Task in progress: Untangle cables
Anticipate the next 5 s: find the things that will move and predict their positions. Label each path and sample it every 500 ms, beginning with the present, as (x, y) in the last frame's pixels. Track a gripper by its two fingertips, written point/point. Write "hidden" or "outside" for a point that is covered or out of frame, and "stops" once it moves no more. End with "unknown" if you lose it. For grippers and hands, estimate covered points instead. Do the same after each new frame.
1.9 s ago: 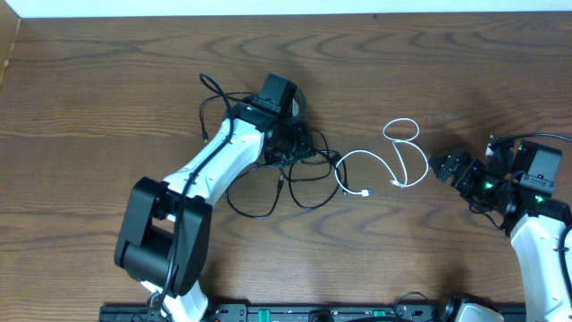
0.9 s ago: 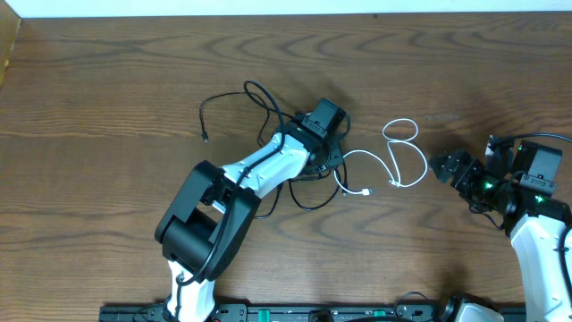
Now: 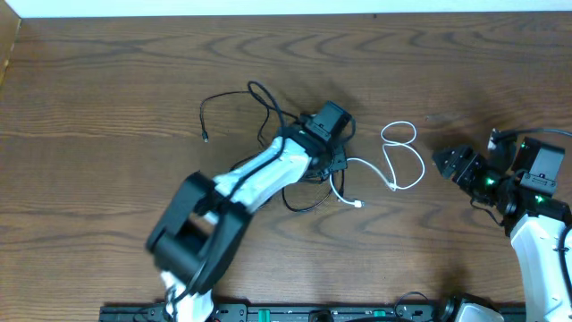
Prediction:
white cable: (384, 165) (371, 173) (371, 172) (369, 171) (366, 171) (398, 151) (396, 150) (397, 150) (446, 131) (538, 134) (567, 171)
thick black cable: (291, 177) (311, 176) (310, 176) (304, 173) (298, 170) (263, 177) stops
thin black cable: (270, 136) (273, 136) (273, 136) (269, 135) (266, 134) (248, 132) stops
robot's left gripper: (332, 164)/(334, 163) (344, 165)/(345, 165) (336, 165)/(338, 165) (332, 159)/(333, 159) (315, 168)/(317, 168) (272, 161)/(274, 161) stops
robot's right gripper: (435, 152)/(455, 168) (374, 150)/(397, 148) (347, 185)/(369, 169) (325, 189)/(343, 169) (349, 156)/(349, 156) (463, 130)/(463, 130) (413, 155)/(422, 157) (405, 158)/(408, 160) (458, 130)/(458, 130) outside outside

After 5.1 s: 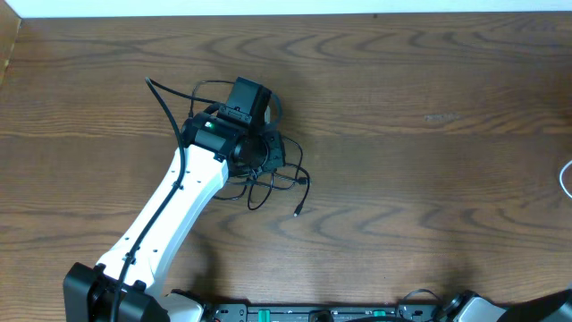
white cable: (569, 179) (559, 174) hidden hidden (559, 171) stops
thick black cable: (263, 177) (275, 168) (324, 167) (373, 166) (373, 166) (373, 166) (373, 165) (414, 139) (490, 108) (517, 129) (532, 147)
thin black cable: (248, 132) (251, 128) (275, 128) (299, 128) (299, 128) (299, 128) (299, 128) (300, 122) (302, 114) stops
robot's left gripper: (273, 162)/(275, 162) (300, 140)/(301, 140) (359, 154)/(365, 159) (304, 155)/(316, 159) (280, 148)/(295, 147) (278, 152)/(293, 150) stops
robot's right gripper: outside outside (471, 114)/(495, 126) (423, 131)/(449, 137) (382, 150)/(404, 136) (376, 151)/(395, 139) (385, 146)/(385, 146) (426, 71)/(426, 71) (562, 14)/(562, 14) outside outside

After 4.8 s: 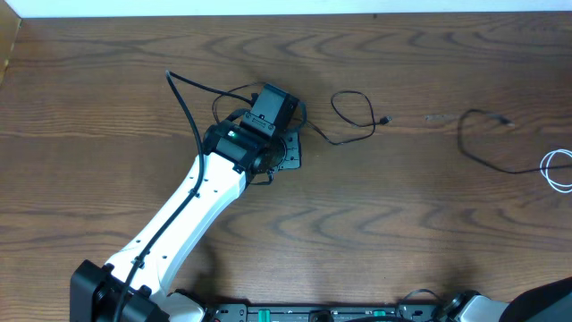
thick black cable: (523, 148) (545, 146) (556, 145) (558, 145) (558, 145) (558, 145) (558, 145) (558, 145) (558, 145) hidden hidden
thin black cable: (302, 114) (302, 114) (302, 114) (302, 114) (302, 114) (304, 115) (311, 125) (362, 177) (359, 174) (385, 128) (412, 82)
robot's left gripper: (277, 154)/(292, 152) (277, 154)/(292, 152) (277, 154)/(292, 152) (279, 150)/(304, 147) (301, 137)/(322, 129) (315, 129)/(323, 125) (344, 149)/(345, 149) (328, 175)/(344, 183) (250, 144)/(280, 140) (219, 156)/(250, 143) (219, 158)/(250, 144)
robot's right gripper: outside outside outside (436, 99)/(460, 105) (414, 129)/(439, 133) (411, 135)/(433, 137) (410, 132)/(433, 134) (409, 143)/(434, 146) (374, 171)/(394, 165) (347, 210)/(359, 200) (359, 154)/(359, 154)

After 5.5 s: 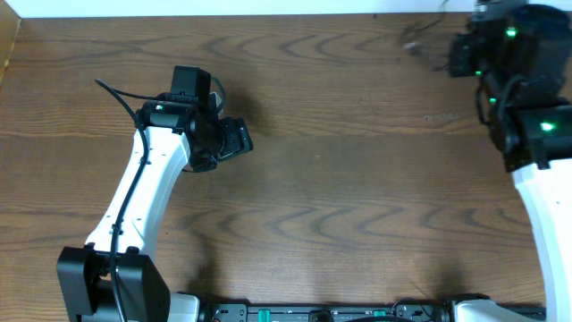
thin black cable: (438, 36) (516, 103) hidden hidden (538, 138) stops
robot's left gripper: (219, 158)/(250, 145) (219, 158)/(250, 145) (218, 159)/(250, 145) (220, 153)/(251, 140) (244, 138)/(279, 136) (201, 186)/(238, 179) (201, 192)/(238, 184) (183, 199)/(228, 192) stops
robot's right gripper: (478, 23)/(478, 23) outside outside (562, 41)/outside (411, 89)/(446, 91) (401, 150)/(443, 152) (411, 159)/(457, 157) (422, 187)/(472, 182) (421, 203)/(470, 198) (421, 203)/(470, 198) (424, 172)/(477, 162)

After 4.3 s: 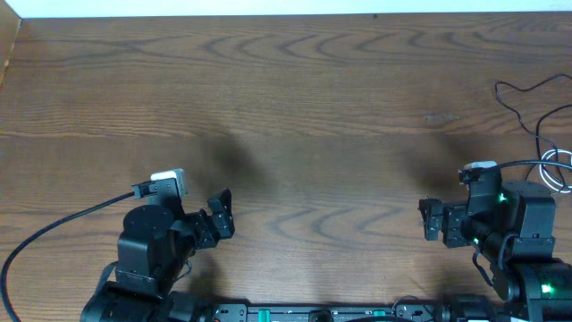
robot's left gripper: (182, 200)/(227, 193) (182, 200)/(227, 193) (182, 200)/(227, 193) (182, 200)/(227, 193) (182, 200)/(227, 193) (182, 200)/(227, 193) (182, 201)/(227, 194) (176, 193)/(218, 188) (167, 172)/(215, 176) (175, 179)/(221, 183) (175, 179)/(221, 184)
robot's right gripper: (421, 203)/(470, 199) (425, 177)/(477, 168) (420, 173)/(474, 160) (415, 179)/(467, 167) (410, 186)/(458, 175) stops

